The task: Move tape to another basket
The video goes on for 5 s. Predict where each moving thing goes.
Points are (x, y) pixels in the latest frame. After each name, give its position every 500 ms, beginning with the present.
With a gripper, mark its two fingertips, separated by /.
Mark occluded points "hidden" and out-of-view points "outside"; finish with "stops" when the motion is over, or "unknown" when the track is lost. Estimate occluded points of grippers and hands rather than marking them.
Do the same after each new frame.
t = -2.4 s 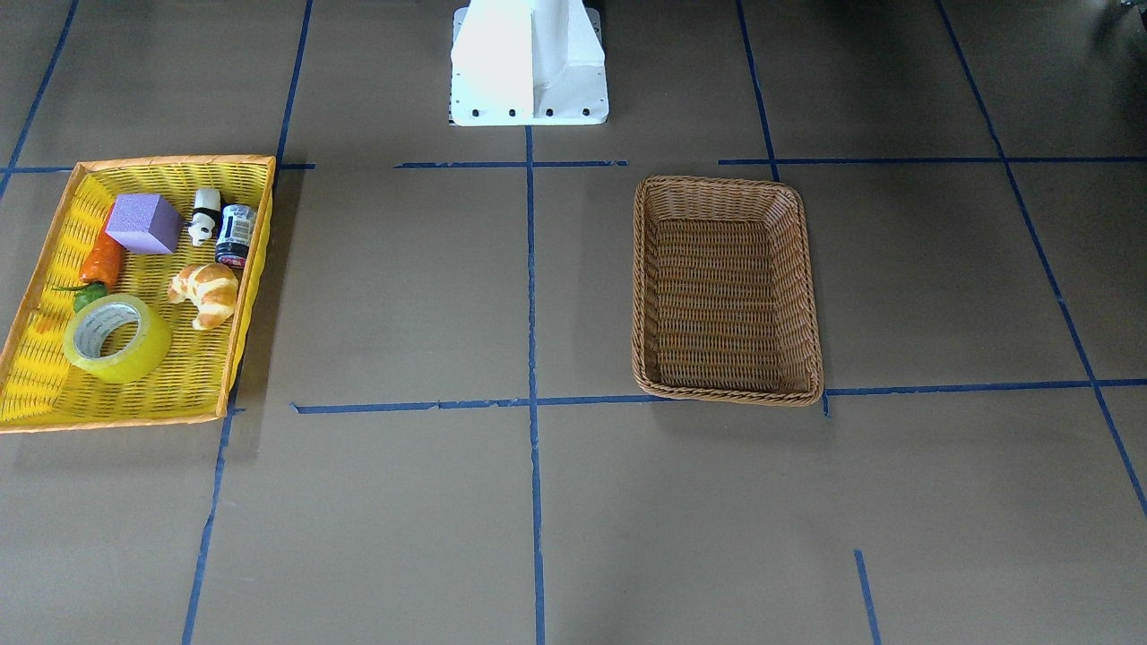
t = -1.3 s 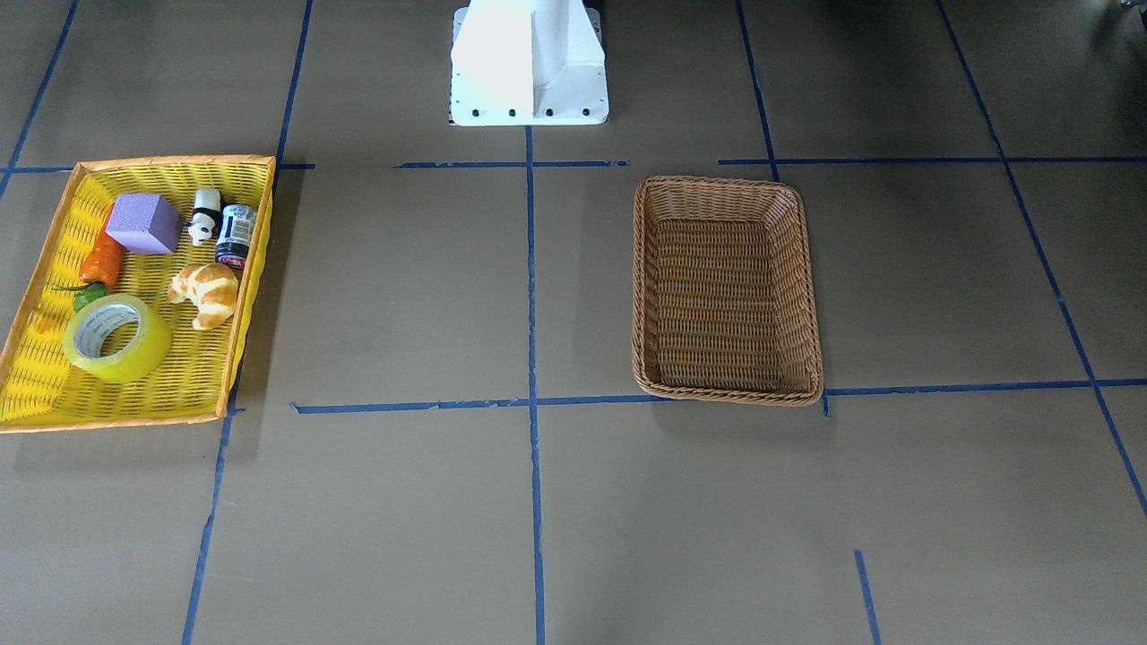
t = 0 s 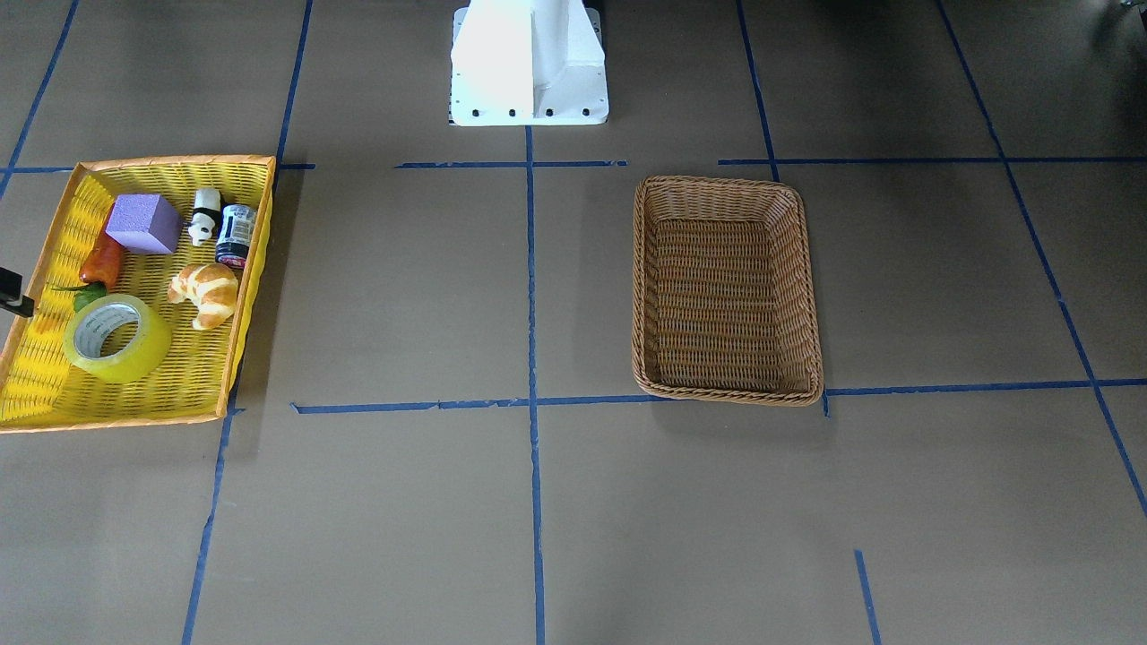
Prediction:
yellow tape roll: (118, 339) (118, 339) (118, 339) (118, 338) (118, 335) (117, 332) (134, 310) (184, 255) (234, 200) (289, 131) (362, 22)
robot's left gripper: outside outside outside outside outside outside outside outside (1027, 167)/(971, 151) (770, 81)/(718, 46) outside
robot's right gripper: (28, 307)/outside (94, 360)/(24, 375) (95, 347)/(28, 361) (111, 326)/(48, 342) (106, 326)/(50, 345) (96, 335)/(64, 346) (87, 335)/(74, 340) (132, 294)/(119, 297) (231, 196)/(223, 199) (300, 93)/(297, 101) outside/(379, 1)

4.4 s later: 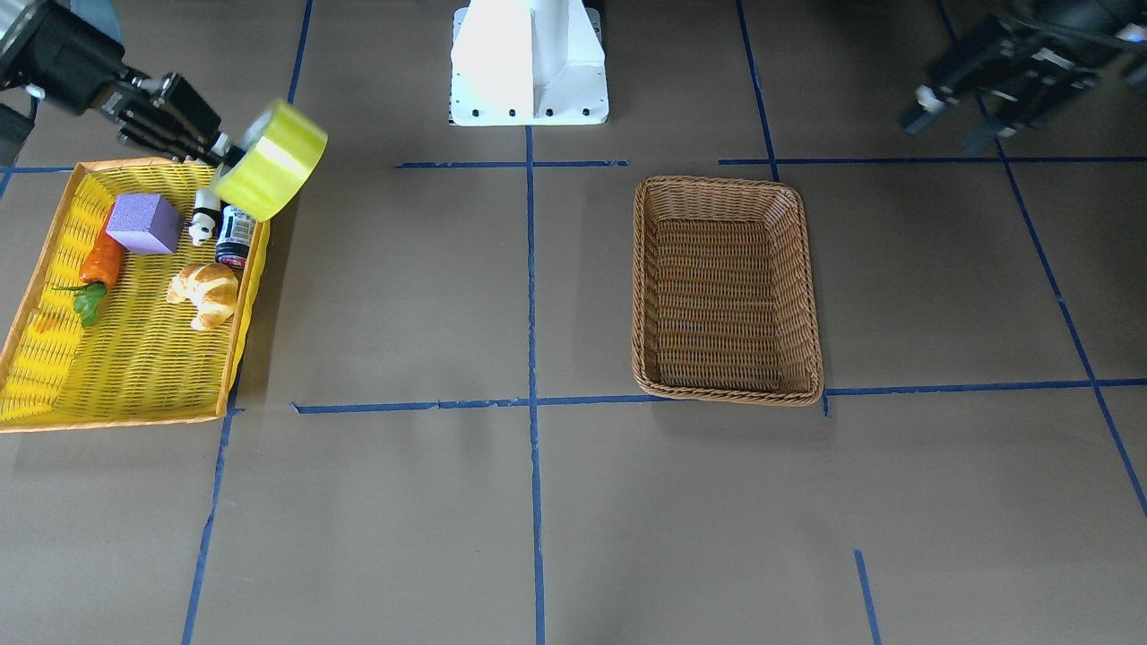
yellow tape roll: (271, 159) (343, 50) hidden hidden hidden hidden hidden hidden hidden hidden hidden
robot's left gripper: (830, 102)/(775, 73) (627, 12)/outside outside outside outside outside outside outside outside outside outside
robot's right gripper: (284, 120)/(279, 127) (360, 16)/(359, 27) outside outside outside outside outside outside outside outside outside

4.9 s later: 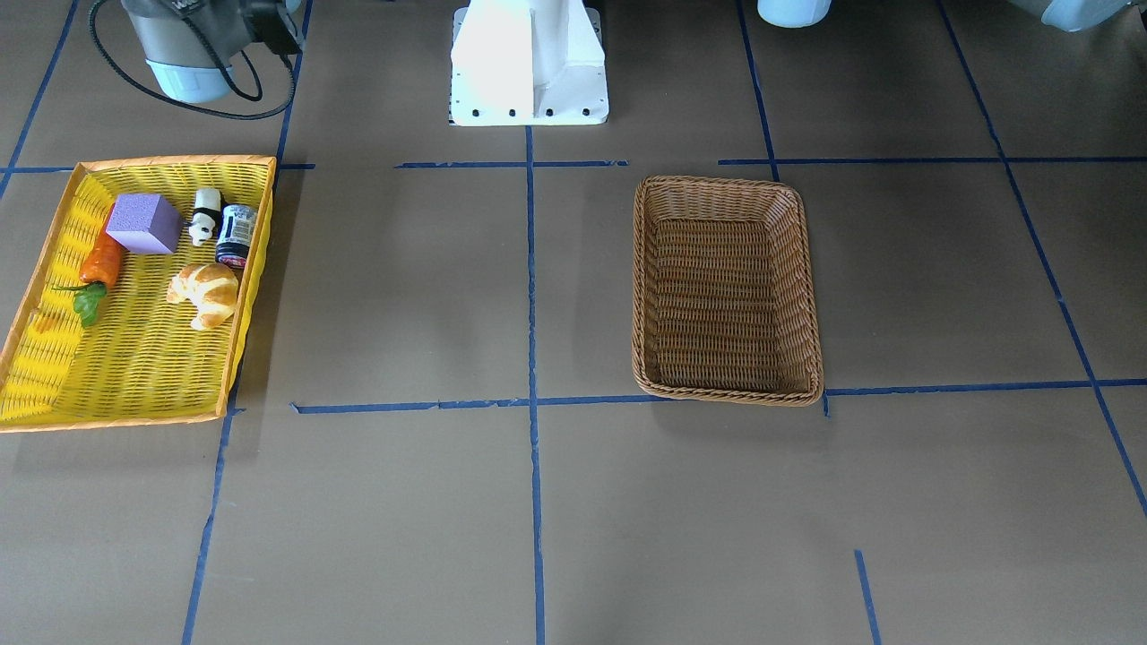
yellow tape roll: hidden hidden hidden (645, 218) (684, 243) (723, 269) (728, 281) (719, 285) stops
robot's left gripper: outside outside (576, 126)/(576, 126) (634, 210)/(634, 210) (696, 246)/(695, 246) (708, 269)/(708, 269) (697, 281)/(697, 281) (699, 279)/(691, 279) (750, 262)/(685, 258) (923, 239)/(844, 225) outside/(1068, 212)
robot's right gripper: outside outside/(387, 45) (342, 144)/(339, 182) (294, 240)/(274, 269) (219, 291)/(181, 316) (161, 303)/(114, 329) (160, 304)/(112, 330) (163, 301)/(115, 329) (143, 299)/(94, 324) (61, 299)/outside outside

